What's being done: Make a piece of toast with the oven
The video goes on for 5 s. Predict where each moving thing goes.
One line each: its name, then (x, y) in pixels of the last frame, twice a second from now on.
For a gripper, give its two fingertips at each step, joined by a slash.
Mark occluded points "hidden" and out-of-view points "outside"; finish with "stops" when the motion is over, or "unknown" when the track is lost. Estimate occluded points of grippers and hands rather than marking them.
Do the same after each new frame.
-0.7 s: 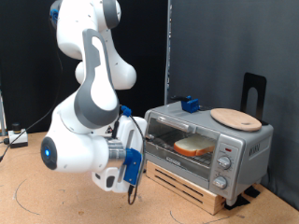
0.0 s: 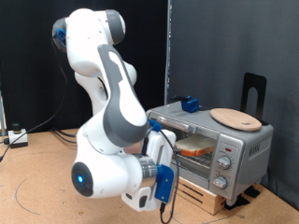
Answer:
gripper: (171, 182)/(178, 154) (185, 195)/(193, 168) (191, 200)/(198, 173) (197, 195)/(200, 168) (209, 194)/(212, 168) (213, 194)/(216, 168) (217, 187)/(218, 174) (217, 184)/(218, 181) (218, 185)/(217, 182) (218, 185)/(217, 182) (218, 188)/(216, 180)

